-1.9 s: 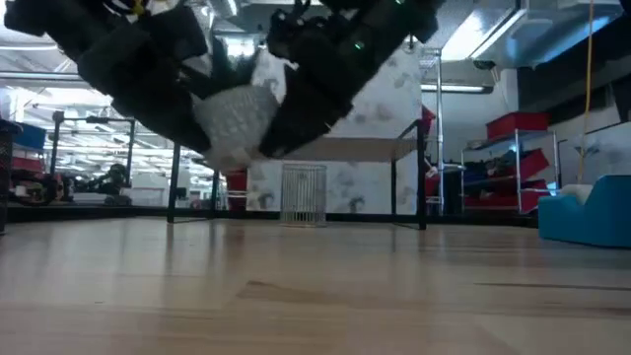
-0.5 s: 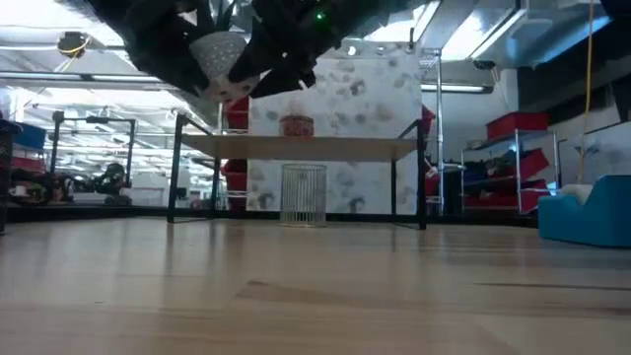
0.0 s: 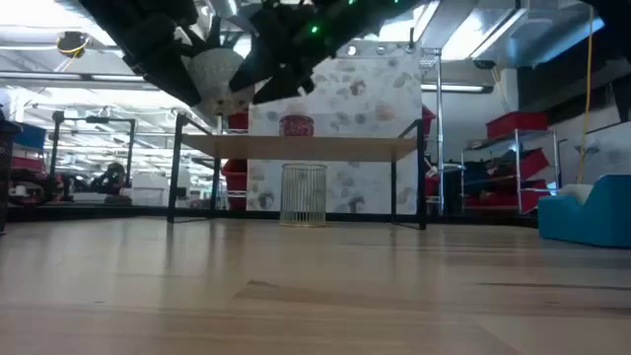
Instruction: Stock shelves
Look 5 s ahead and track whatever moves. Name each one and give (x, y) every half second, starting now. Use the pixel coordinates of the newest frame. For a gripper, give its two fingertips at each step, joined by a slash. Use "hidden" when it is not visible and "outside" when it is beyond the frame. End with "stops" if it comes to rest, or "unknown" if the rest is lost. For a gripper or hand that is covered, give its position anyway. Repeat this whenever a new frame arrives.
spiky succulent in round white pot: (219, 71) (223, 85) (226, 97) (226, 97) (226, 97) (227, 97) (227, 96) (227, 94) (227, 94) (226, 98) (226, 101)
red patterned jar: (296, 128) (296, 128) (296, 128) (296, 128) (297, 128) (301, 128) (304, 129) stops
left gripper: (197, 103)/(204, 100) (199, 108)/(206, 105) (201, 113)/(207, 110) (201, 115)/(207, 112) (203, 121)/(208, 117) (205, 119)/(210, 116) (207, 116)/(212, 113) (207, 118)/(212, 114) (206, 124)/(211, 120) (204, 130)/(209, 125) (204, 135)/(209, 130)
right gripper: (232, 88)/(253, 102) (232, 98)/(254, 109) (232, 106)/(256, 114) (232, 106)/(256, 113) (232, 111)/(255, 118) (231, 119)/(254, 123) (232, 121)/(254, 123) (231, 118)/(254, 119) (231, 117)/(253, 116) (237, 125)/(251, 122) (244, 132)/(250, 126)

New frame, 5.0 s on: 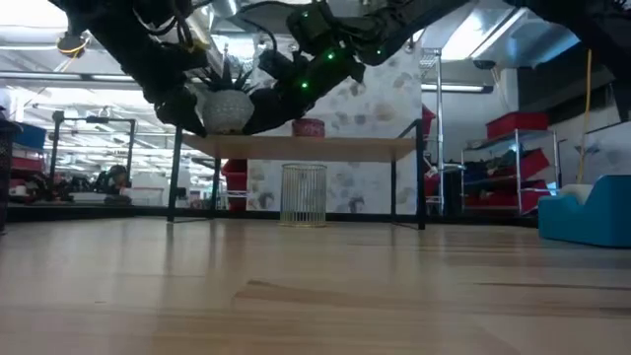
spiky succulent in round white pot: (226, 101) (226, 102) (226, 104) (232, 106) (233, 106) stops
red patterned jar: (309, 130) (310, 130) (310, 130) (310, 130) (310, 130) (310, 130) (310, 130) (310, 130) (310, 130) (303, 131) (296, 131)
left gripper: (204, 135)/(209, 130) (205, 128)/(210, 124) (207, 129)/(211, 125) (200, 126)/(202, 122) (194, 92)/(197, 88) (192, 87)/(195, 83) (190, 92)/(192, 88) (187, 96)/(190, 92) stops
right gripper: (244, 132)/(250, 126) (242, 132)/(249, 126) (241, 132)/(247, 126) (230, 108)/(221, 89) (205, 110)/(215, 91) (224, 111)/(223, 93) (245, 90)/(247, 77) (271, 82)/(274, 71) (320, 126)/(315, 102) (323, 130)/(319, 104) (317, 125)/(314, 99)

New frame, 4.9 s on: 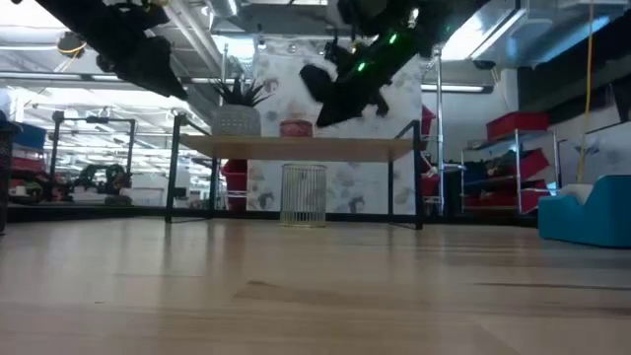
leafy plant in square white pot: hidden hidden hidden hidden hidden (629, 133) (615, 162) (540, 166) (512, 164) (501, 163) (504, 163)
left gripper: (184, 100)/(187, 96) (186, 97)/(187, 95) (195, 77)/(184, 87) (220, 50)/(215, 68) (279, 61)/(263, 68) (299, 80)/(284, 85) (301, 99)/(289, 103) (305, 129)/(296, 131) (349, 166)/(342, 173) (402, 197)/(397, 209) (455, 203)/(448, 213)
right gripper: (317, 125)/(314, 99) outside outside outside outside outside outside outside outside (531, 208)/(537, 215) (533, 207)/(539, 215)

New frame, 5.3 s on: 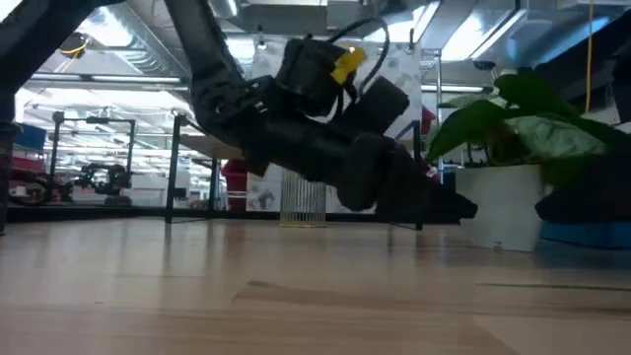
leafy plant in square white pot: (512, 163) (527, 161) (541, 161) (553, 160) (542, 158) (537, 153) (535, 145) (530, 141) (525, 142) (520, 144) (518, 146)
left gripper: (476, 209)/(459, 221) (494, 200)/(469, 209) (481, 236)/(473, 248) (505, 212)/(495, 222) (511, 206)/(482, 219) (520, 202)/(483, 210) (508, 192)/(479, 198) (494, 196)/(472, 199) (485, 215)/(467, 209) (475, 235)/(463, 218) (467, 249)/(462, 228)
right gripper: (536, 207)/(542, 217) (543, 216)/(555, 229) (590, 200)/(595, 212) (602, 222)/(608, 233) (563, 233)/(574, 243) (554, 236)/(567, 247) (557, 252)/(579, 265) (555, 257)/(579, 269) (562, 252)/(583, 265) (569, 248)/(588, 260) (584, 251)/(600, 265)

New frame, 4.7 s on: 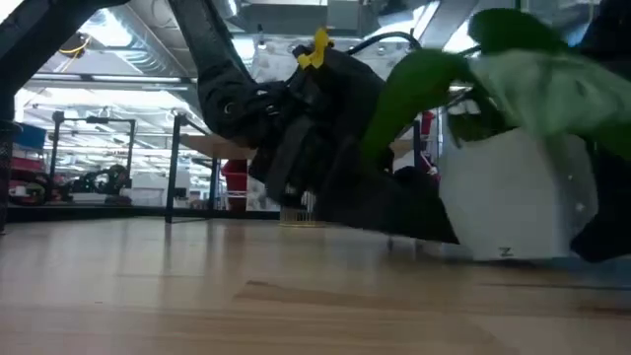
leafy plant in square white pot: (518, 144) (518, 147) (523, 141) (529, 133) (536, 125) (535, 119) (511, 112) (458, 100) (404, 88) (392, 91) (389, 97)
left gripper: (471, 243)/(461, 222) (465, 254)/(463, 232) (468, 235)/(461, 224) (473, 209)/(458, 212) (479, 183)/(454, 200) (476, 172)/(449, 201) (457, 157)/(433, 186) (420, 129)/(401, 141) (383, 101)/(369, 96) (374, 104)/(361, 87) (372, 113)/(360, 87)
right gripper: (572, 246)/(590, 258) (592, 255)/(608, 269) (584, 253)/(599, 267) (569, 248)/(584, 261) (555, 243)/(569, 256) (549, 243)/(563, 256) (539, 235)/(552, 249) (519, 214)/(529, 227) (498, 193)/(505, 206) (490, 191)/(497, 203) (484, 194)/(493, 204)

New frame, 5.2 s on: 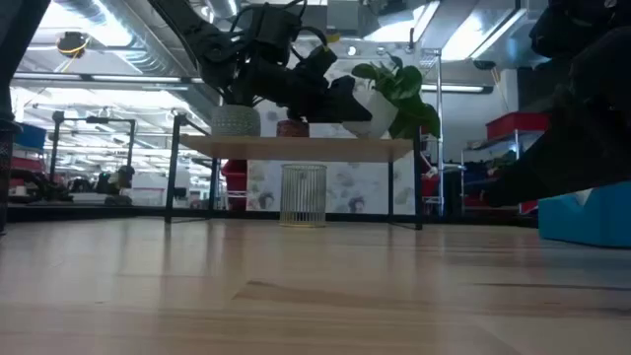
leafy plant in square white pot: (388, 100) (383, 99) (383, 100) (382, 98) (384, 98) (375, 102) (379, 102) (373, 103) (373, 103) (373, 103) (367, 103)
left gripper: (372, 117)/(359, 87) (374, 117)/(360, 84) (373, 112)/(365, 77) (371, 120)/(358, 81) (371, 122)/(358, 83) (362, 127)/(350, 86) (366, 122)/(356, 84) (363, 122)/(348, 89) (368, 111)/(352, 84) (368, 119)/(358, 90) (361, 122)/(354, 89)
right gripper: (482, 195)/(491, 205) (483, 196)/(492, 206) (485, 198)/(493, 207) (484, 198)/(492, 207) (483, 197)/(492, 207) (483, 197)/(492, 207) (482, 197)/(491, 207) (479, 202)/(489, 213) (477, 206)/(487, 218) stops

